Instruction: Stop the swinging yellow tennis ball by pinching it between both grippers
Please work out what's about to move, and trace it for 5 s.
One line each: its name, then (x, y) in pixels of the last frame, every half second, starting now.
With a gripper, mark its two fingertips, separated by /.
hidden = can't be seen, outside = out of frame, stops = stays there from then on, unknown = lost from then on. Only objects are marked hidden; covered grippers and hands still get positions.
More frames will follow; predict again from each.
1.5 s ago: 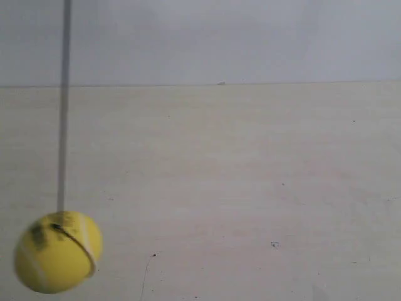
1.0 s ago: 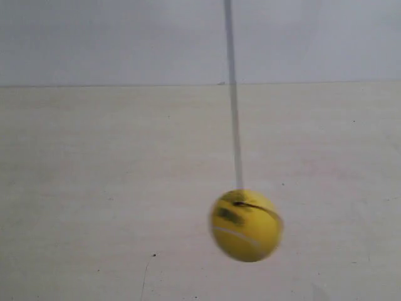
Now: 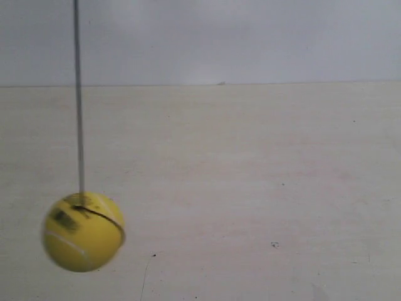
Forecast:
yellow tennis ball: (83, 232) (106, 257) (129, 281) (161, 286) (236, 208) (242, 224) (231, 263) (188, 257) (200, 262) (206, 269) (207, 256)
robot's left gripper: outside (59, 133)/(60, 134) (122, 193)/(123, 195) (147, 210)/(148, 213) (150, 228)/(150, 231) (153, 216)/(154, 219) (184, 219)/(184, 223) (184, 224)/(185, 227) (185, 239)/(185, 243) (185, 255)/(185, 260) (165, 236)/(165, 241)
robot's right gripper: outside (301, 153)/(301, 153) (278, 190)/(278, 190) (273, 203)/(273, 203) (251, 251)/(251, 251) (252, 222)/(252, 222) (245, 233)/(245, 233) (246, 234)/(246, 234) (243, 253)/(243, 253) (242, 264)/(242, 264) (242, 267)/(242, 267)

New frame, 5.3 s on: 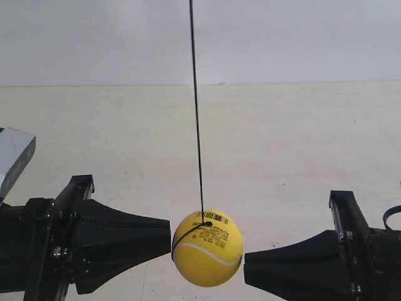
yellow tennis ball: (207, 248) (209, 258) (209, 260) (208, 259) (207, 258) (207, 257) (207, 256) (206, 251) (192, 262) (193, 261) (194, 269)
robot's left gripper: (170, 233)/(170, 237) (173, 237)/(173, 241) (173, 238)/(174, 242) (174, 253)/(174, 257) (174, 253)/(174, 257) (174, 253)/(174, 258) (174, 253)/(174, 258) (173, 249)/(174, 253) (163, 232)/(164, 235) (122, 192)/(124, 195) (151, 238)/(151, 242)
robot's right gripper: (242, 268)/(242, 268) (243, 248)/(243, 248) (243, 253)/(243, 253) (242, 260)/(242, 260) (238, 265)/(238, 265) (238, 264)/(238, 264) (238, 264)/(238, 264) (238, 259)/(238, 259) (240, 245)/(240, 245) (265, 213)/(265, 213) (241, 252)/(241, 252)

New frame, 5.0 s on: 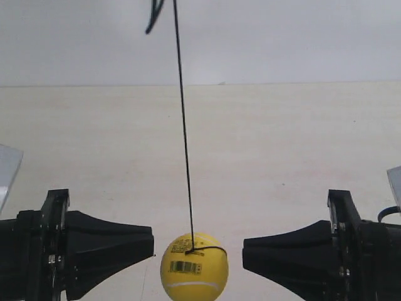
yellow tennis ball: (194, 269) (182, 295) (180, 287) (181, 288) (181, 288) (180, 294) (183, 288) (181, 287) (180, 284) (181, 280) (185, 281)
robot's left gripper: (151, 238)/(151, 242) (158, 249)/(158, 253) (157, 253)/(157, 257) (157, 256)/(157, 260) (156, 257)/(157, 261) (152, 282)/(152, 286) (152, 296)/outside (151, 292)/(151, 297) (144, 277)/(145, 281) (137, 267)/(138, 271) (74, 188)/(76, 189)
robot's right gripper: (241, 252)/(241, 252) (218, 290)/(218, 290) (218, 286)/(218, 286) (218, 286)/(218, 286) (218, 286)/(218, 286) (217, 286)/(217, 286) (217, 284)/(217, 284) (217, 281)/(217, 281) (217, 287)/(217, 287) (253, 221)/(253, 221) (300, 183)/(300, 183)

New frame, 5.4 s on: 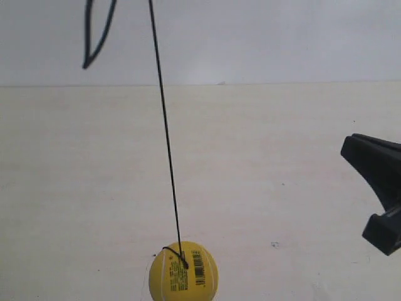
yellow tennis ball: (184, 278) (176, 293) (178, 293) (179, 292) (176, 294) (176, 290) (180, 283) (178, 288) (178, 276) (173, 291) (170, 283)
robot's right gripper: (342, 146)/(342, 146) outside outside stops

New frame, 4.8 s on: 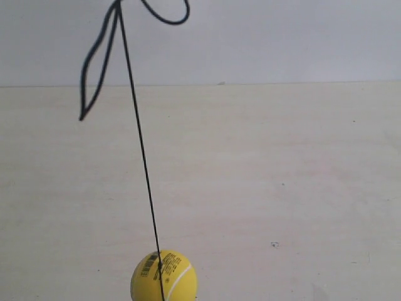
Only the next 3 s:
yellow tennis ball: (164, 285) (180, 280) (164, 292) (166, 295) (168, 299) (166, 287) (174, 289)

